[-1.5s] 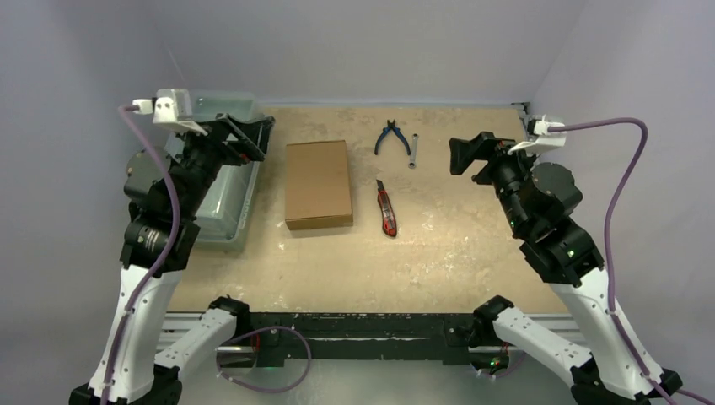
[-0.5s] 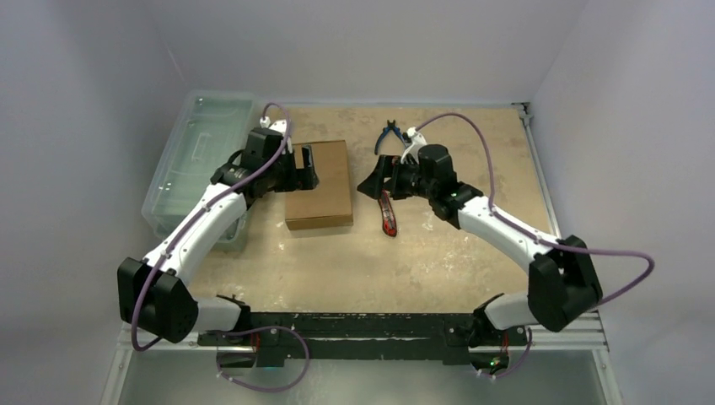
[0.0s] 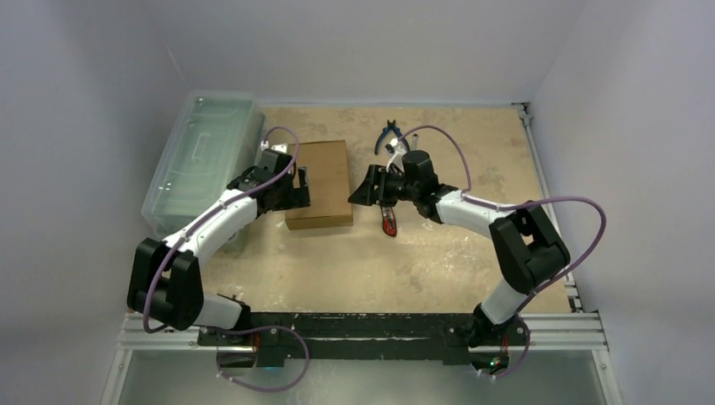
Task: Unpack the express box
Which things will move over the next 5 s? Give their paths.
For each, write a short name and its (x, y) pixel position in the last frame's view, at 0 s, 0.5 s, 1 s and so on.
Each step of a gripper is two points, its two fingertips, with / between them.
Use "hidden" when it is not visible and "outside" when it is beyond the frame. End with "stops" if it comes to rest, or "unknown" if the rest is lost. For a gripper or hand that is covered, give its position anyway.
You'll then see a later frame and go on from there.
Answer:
brown cardboard box: (318, 185) (324, 189) (329, 193) (332, 201) (334, 209) (337, 209) (345, 206) (371, 204) (379, 202) (385, 207) (385, 207)
robot's left gripper: (277, 205)/(306, 201) (287, 207)/(311, 202) (300, 216)/(320, 213) (295, 239)/(321, 233) (297, 231)/(320, 226) (308, 235)/(328, 229) (318, 232)/(334, 226) (343, 230)/(358, 225) (345, 225)/(361, 219) (351, 237)/(368, 233) (350, 236)/(366, 232)
robot's right gripper: (349, 198)/(364, 199) (349, 211)/(360, 212) (352, 228)/(360, 226) (360, 238)/(377, 233) (353, 230)/(372, 230) (353, 231)/(371, 231) (361, 229)/(376, 228) (381, 230)/(399, 228) (382, 223)/(401, 222) (391, 193)/(414, 196) (406, 206)/(423, 215)

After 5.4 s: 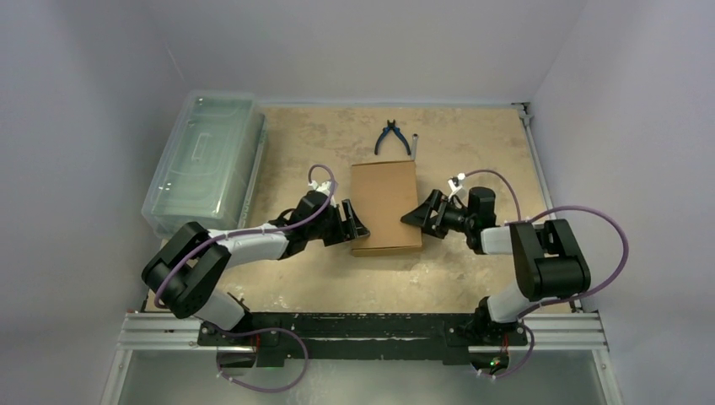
brown cardboard box: (385, 207) (391, 207) (375, 215) (356, 229) (336, 248) (334, 254) (347, 252) (359, 249) stops
robot's left gripper: (351, 237)/(368, 233) (337, 234)/(363, 231) (298, 212)/(326, 206) (286, 217)/(311, 207) (265, 218)/(290, 205) (280, 248)/(306, 235) (295, 256)/(320, 245) (322, 244)/(345, 234) (301, 244)/(325, 236) (325, 265)/(341, 256) (314, 252)/(338, 243)
robot's right gripper: (402, 217)/(413, 226) (409, 207)/(420, 209) (375, 212)/(393, 206) (346, 237)/(370, 225) (312, 260)/(341, 235) (339, 242)/(366, 225) (353, 278)/(377, 266) (370, 227)/(396, 224) (363, 228)/(387, 225) (348, 213)/(368, 210) (376, 184)/(401, 183)

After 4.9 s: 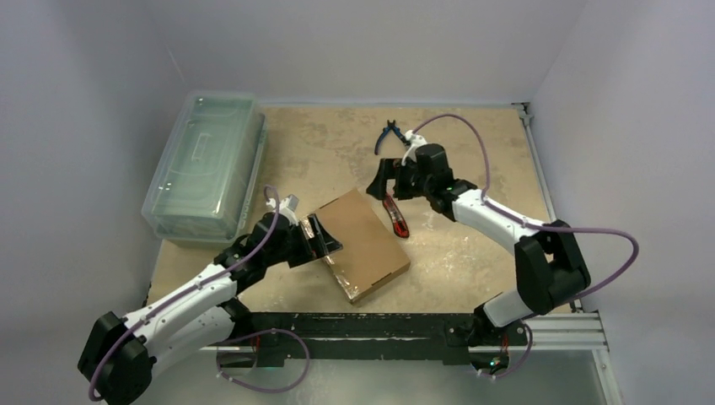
red utility knife: (393, 211) (393, 211) (394, 211) (395, 211) (401, 196) (390, 194) (361, 211) (354, 215) (349, 201) (343, 192) (338, 193)
robot's left gripper: (318, 254)/(341, 245) (300, 221)/(326, 213) (297, 225)/(324, 218) (297, 225)/(324, 218) (300, 222)/(326, 214) (322, 214)/(343, 207) (343, 207)/(358, 200) (354, 205)/(357, 204) (352, 191)/(352, 190) (342, 179)/(342, 179) (338, 178)/(337, 178)
robot's right gripper: (368, 189)/(393, 188) (390, 200)/(412, 198) (384, 219)/(405, 214) (389, 216)/(406, 212) (396, 215)/(403, 213) (396, 189)/(404, 186) (355, 221)/(362, 217) (351, 221)/(359, 218) (341, 220)/(364, 211) (351, 211)/(359, 214) (348, 199)/(349, 201)

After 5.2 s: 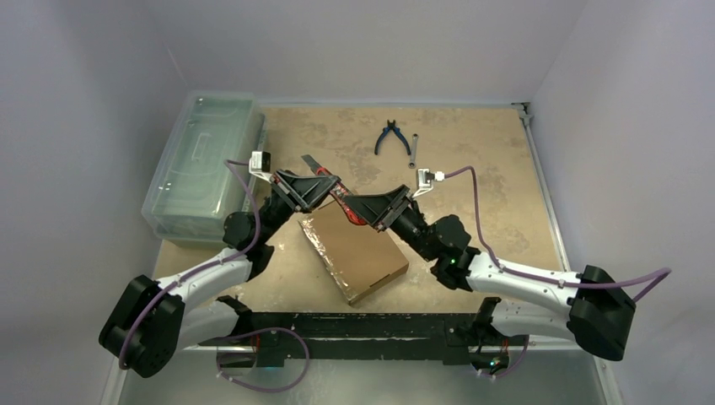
red utility knife: (336, 191) (335, 192) (351, 194) (418, 196) (441, 260) (430, 274) (427, 255) (431, 216) (362, 241) (335, 245) hidden
robot's left gripper: (337, 177)/(336, 177) (336, 178)/(335, 178) (343, 185)/(341, 182) (317, 197)/(338, 191) (308, 205)/(331, 201) (308, 206)/(331, 203) (313, 218)/(332, 215) (306, 207)/(326, 205) (310, 218)/(316, 219) (310, 212)/(316, 213) (317, 218)/(320, 218)
robot's right gripper: (345, 197)/(346, 198) (339, 198)/(339, 199) (347, 201)/(347, 201) (415, 200)/(419, 201) (437, 266)/(442, 265) (426, 287)/(431, 286) (423, 257)/(428, 257) (431, 214)/(436, 213) (349, 250)/(352, 246) (331, 246)/(333, 242) (327, 246)/(330, 242)

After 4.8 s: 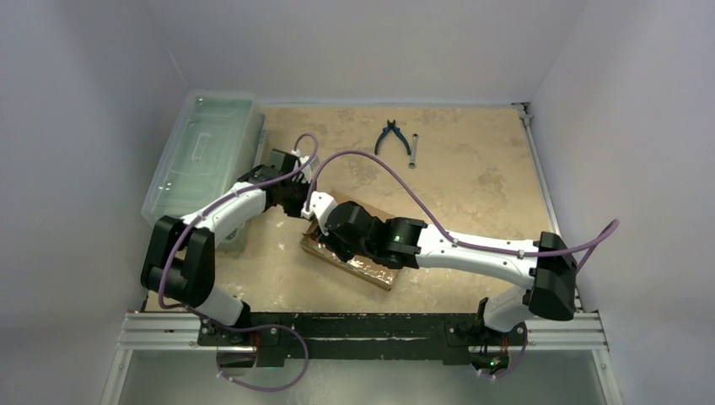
red utility knife: hidden hidden hidden hidden hidden hidden (347, 249) (345, 265) (342, 275) (339, 272) (345, 252)
robot's left gripper: (316, 218)/(320, 218) (318, 218)/(320, 218) (319, 216)/(319, 216) (319, 216)/(319, 216) (319, 216)/(319, 216) (319, 216)/(320, 216) (295, 172)/(316, 172) (340, 238)/(348, 252) (345, 264)/(347, 274) (345, 270)/(345, 274) (349, 250)/(349, 253)
robot's right gripper: (328, 244)/(331, 240) (326, 248)/(329, 243) (324, 249)/(327, 245) (328, 250)/(330, 246) (329, 251)/(331, 247) (329, 252)/(331, 247) (358, 244)/(361, 240) (355, 279)/(355, 275) (356, 275)/(355, 271) (356, 271)/(355, 267) (359, 245)/(360, 226)

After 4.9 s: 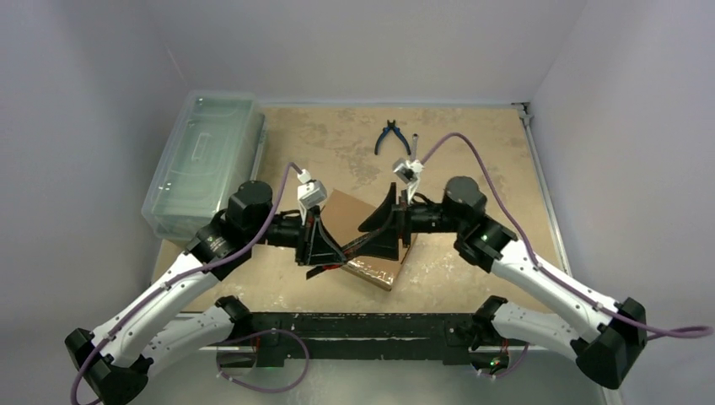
red utility knife: (344, 254) (352, 237) (359, 227) (381, 216) (361, 238) (324, 222) (316, 222) stops
robot's left gripper: (347, 256)/(347, 258) (357, 233)/(357, 235) (358, 228)/(358, 230) (329, 197)/(349, 204) (306, 203)/(328, 201) (309, 206)/(318, 207) (311, 211)/(319, 212) (321, 205)/(330, 205) (326, 212)/(330, 212) stops
robot's right gripper: (357, 250)/(359, 230) (362, 217)/(354, 210) (354, 206)/(350, 203) (375, 197)/(377, 195) (344, 231)/(346, 226) (306, 215)/(308, 210) (298, 217)/(300, 212) (298, 219)/(300, 214) (298, 221)/(300, 216) stops

